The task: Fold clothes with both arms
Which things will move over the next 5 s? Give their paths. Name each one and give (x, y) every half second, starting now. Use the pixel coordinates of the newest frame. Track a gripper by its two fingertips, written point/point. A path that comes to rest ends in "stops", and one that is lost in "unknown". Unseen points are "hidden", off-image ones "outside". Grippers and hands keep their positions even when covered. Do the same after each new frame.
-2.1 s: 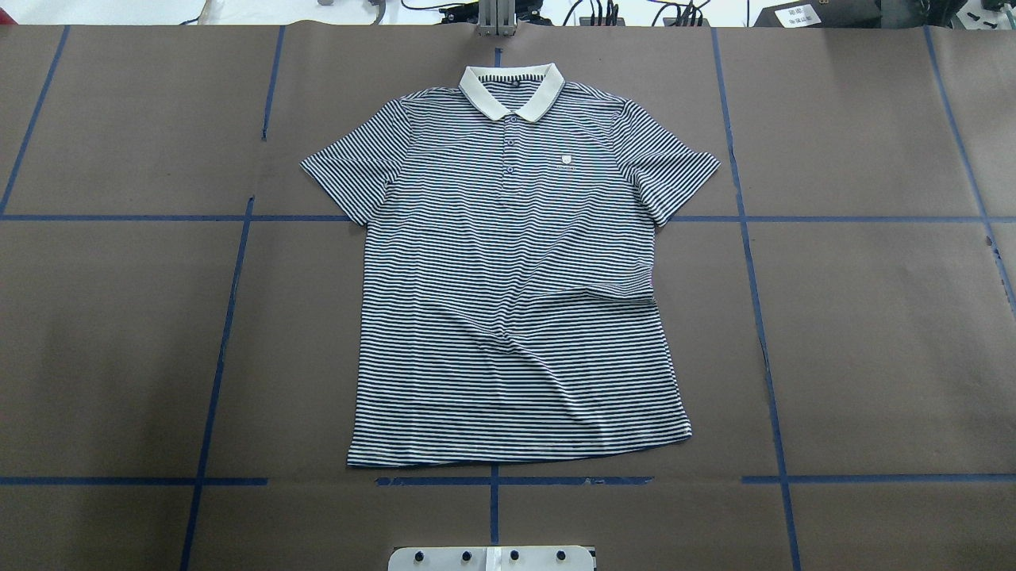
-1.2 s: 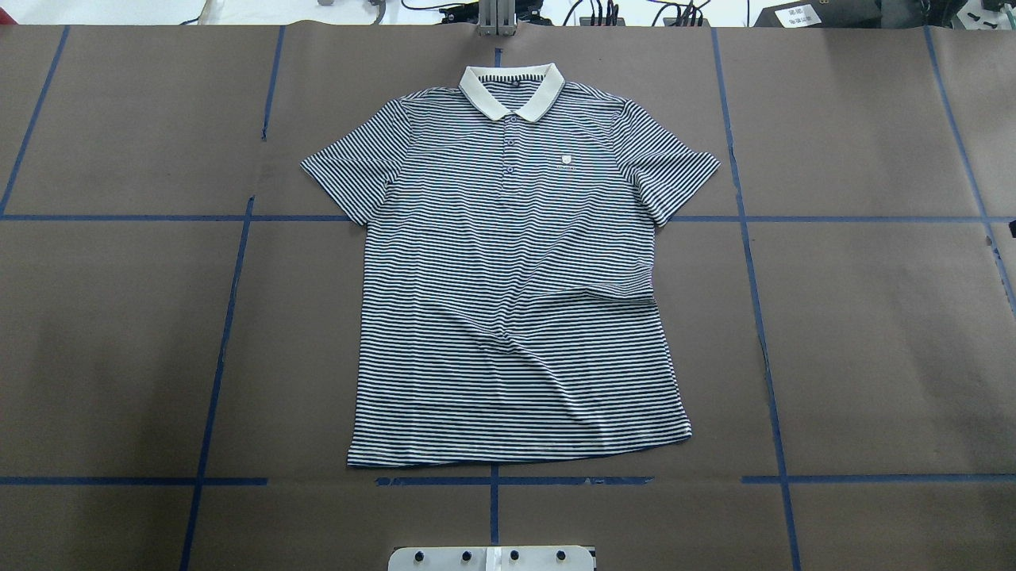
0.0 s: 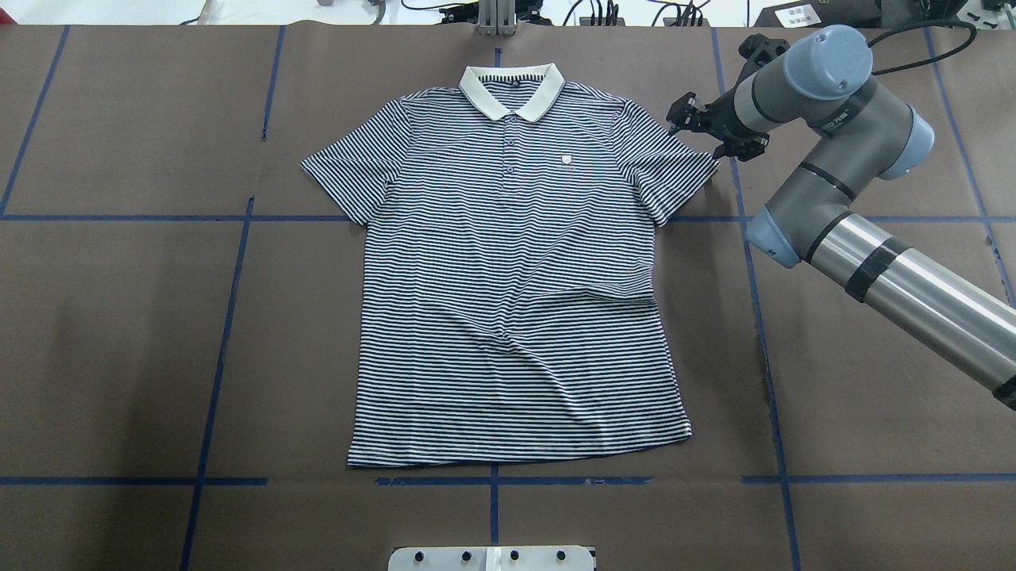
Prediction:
robot's left gripper: outside outside outside outside outside outside outside outside (110, 150)/(158, 149) (248, 153)/(295, 149) (278, 164)/(313, 162)
robot's right gripper: (673, 131)/(714, 153) (683, 135)/(721, 154) (696, 141)/(730, 156) (704, 149)/(727, 160) (704, 156)/(704, 156) (649, 155)/(649, 155) (592, 135)/(592, 135) (568, 131)/(589, 140) (560, 125)/(612, 148) (605, 154)/(660, 179) (616, 160)/(672, 185)

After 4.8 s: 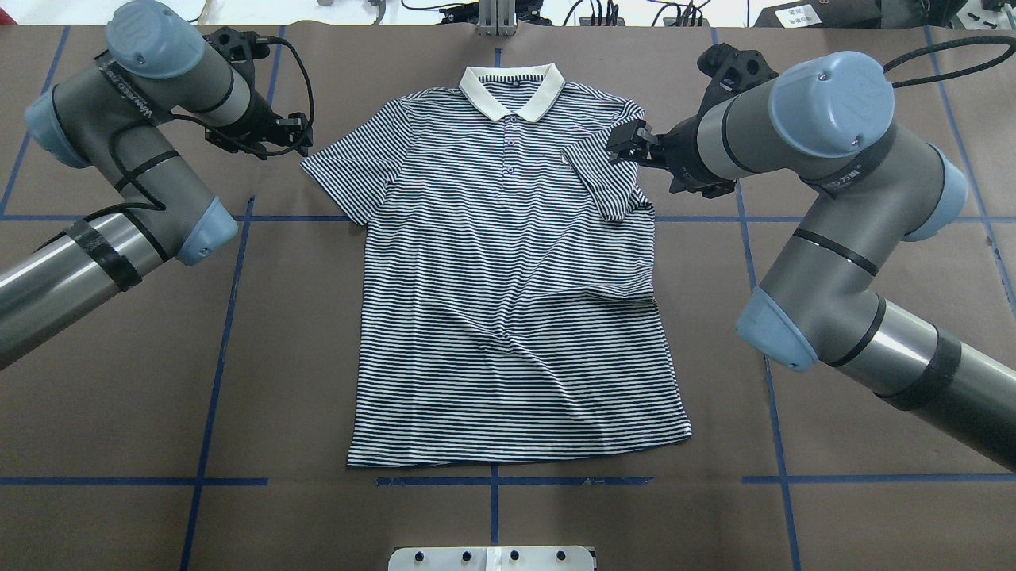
robot's left gripper: (268, 157)/(308, 154) (286, 171)/(320, 169) (300, 168)/(328, 167) (301, 169)/(327, 168) (308, 168)/(319, 168) (348, 133)/(349, 133) (402, 139)/(403, 139) (425, 138)/(426, 138) (418, 138)/(449, 136) (405, 177)/(452, 175) (386, 222)/(435, 214)
robot's right gripper: (614, 158)/(669, 184) (617, 160)/(672, 186) (617, 160)/(672, 186) (618, 161)/(673, 187) (620, 162)/(675, 188) (621, 163)/(676, 188) (621, 164)/(676, 189) (620, 165)/(675, 190) (617, 169)/(673, 194) (590, 218)/(641, 248) (602, 358)/(652, 389)

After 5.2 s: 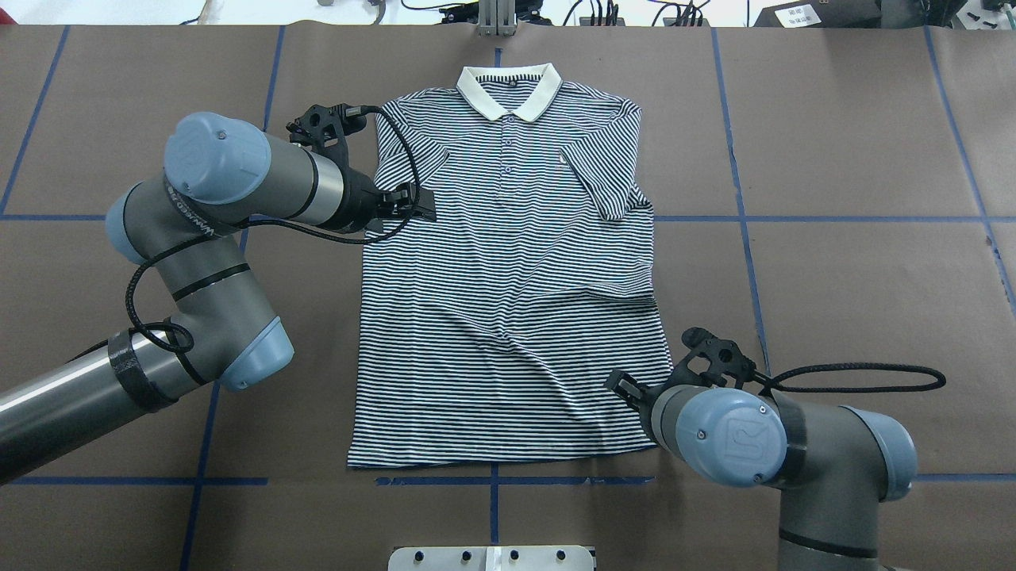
striped polo shirt: (513, 276) (513, 276) (513, 276) (513, 276) (513, 276) (513, 276) (513, 276) (513, 276) (513, 277) (515, 282) (518, 305)
robot's left gripper: (386, 226)/(434, 215) (388, 229)/(436, 218) (388, 230)/(436, 218) (389, 230)/(438, 219) (395, 232)/(443, 219) (374, 351)/(423, 339) (330, 424)/(379, 414) (336, 452)/(382, 444) (355, 456)/(370, 454) (370, 471)/(370, 471) (372, 505)/(373, 505)
robot's right gripper: (620, 385)/(670, 418) (653, 414)/(698, 445) (670, 418)/(698, 438) (684, 429)/(684, 429) (682, 428)/(682, 428) (682, 427)/(682, 427) (682, 427)/(682, 427) (682, 428)/(682, 428) (682, 428)/(682, 428) (685, 441)/(685, 441) (709, 459)/(709, 459)

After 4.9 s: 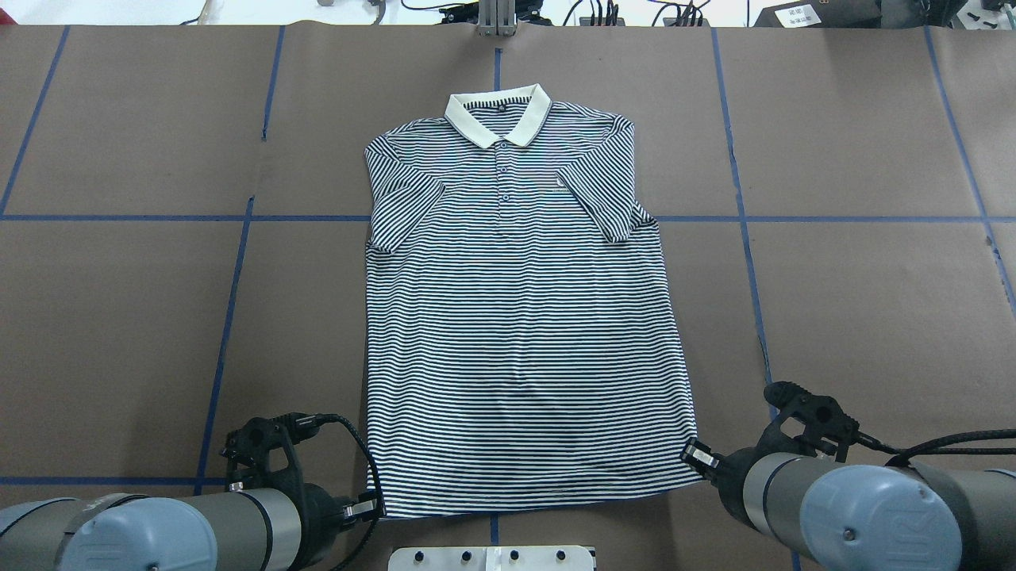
striped polo shirt: (519, 312) (516, 275) (512, 240) (509, 214) (508, 205) stops
robot's left gripper: (372, 505)/(372, 505) (384, 396)/(385, 396) (371, 246)/(371, 246) (353, 175)/(354, 174) (353, 141)/(354, 141) (356, 135)/(356, 135) (358, 134)/(365, 132) (362, 129)/(374, 127) (370, 120)/(382, 117) stops
robot's right gripper: (707, 467)/(707, 467) (684, 360)/(684, 360) (659, 223)/(659, 223) (654, 152)/(654, 152) (645, 122)/(645, 122) (643, 118)/(643, 118) (629, 115)/(637, 119) (602, 123)/(635, 139) (603, 144)/(634, 158) (619, 157)/(624, 160) (618, 159)/(618, 159)

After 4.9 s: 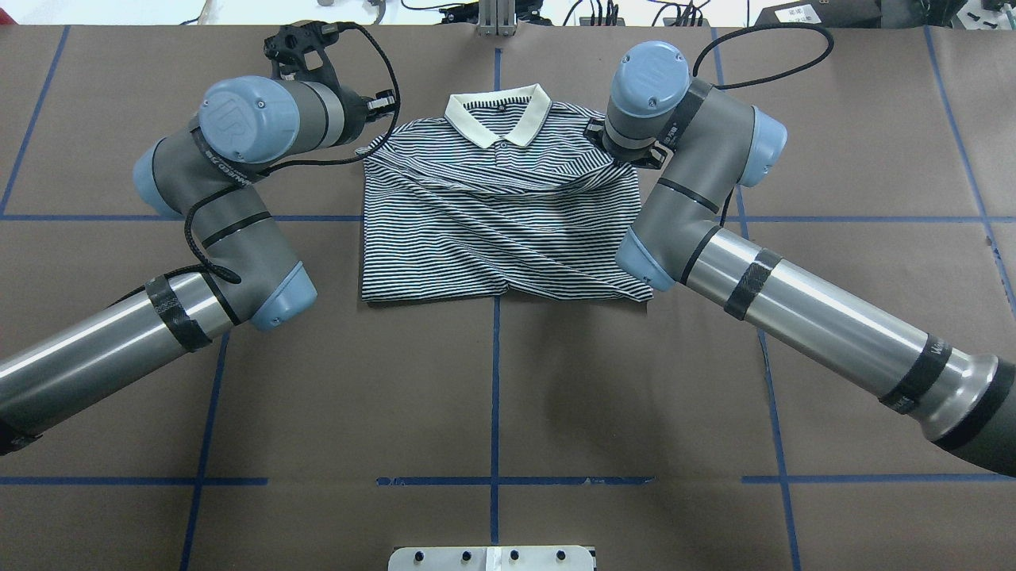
robot's left gripper: (374, 115)/(386, 111) (373, 113)/(385, 109) (371, 113)/(383, 109) (371, 113)/(383, 108) (371, 112)/(383, 108) (371, 111)/(383, 107) (369, 112)/(381, 107) (369, 112)/(381, 108) (341, 106)/(352, 101) (314, 90)/(325, 84) (313, 88)/(324, 82)
robot's right gripper: (619, 160)/(619, 160) (608, 152)/(617, 156) (598, 145)/(637, 163) (611, 153)/(630, 160) (623, 157)/(623, 157) (625, 125)/(625, 125) (641, 108)/(642, 108) (634, 106)/(646, 111) (616, 112)/(650, 131) (623, 204)/(656, 230) (624, 249)/(657, 276)

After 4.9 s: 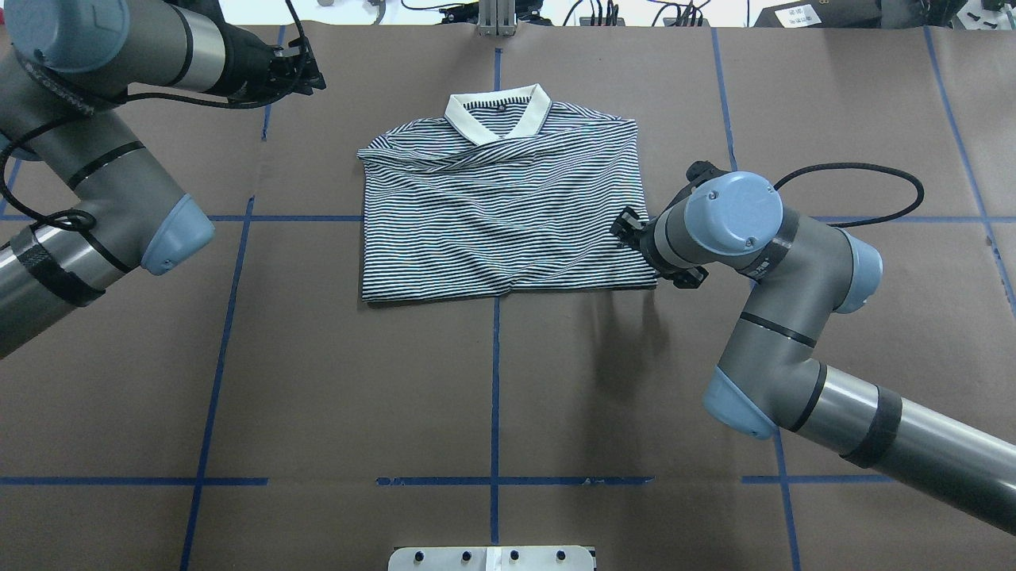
striped polo shirt: (506, 198) (506, 198) (505, 198) (518, 224) (548, 294) (585, 389) (594, 412) stops
robot's left gripper: (313, 89)/(324, 83) (313, 88)/(324, 82) (312, 87)/(324, 81) (311, 89)/(323, 83) (317, 94)/(328, 88) (357, 143)/(371, 136) (379, 244)/(399, 234) (388, 348)/(418, 339) (393, 383)/(426, 375) (394, 392)/(426, 385) (402, 390)/(419, 386)
robot's right gripper: (624, 244)/(657, 271) (628, 256)/(660, 282) (636, 262)/(652, 275) (645, 272)/(646, 273) (670, 404)/(672, 405) (688, 564)/outside (648, 456)/(716, 498) (637, 271)/(703, 314) (641, 240)/(703, 282) stops

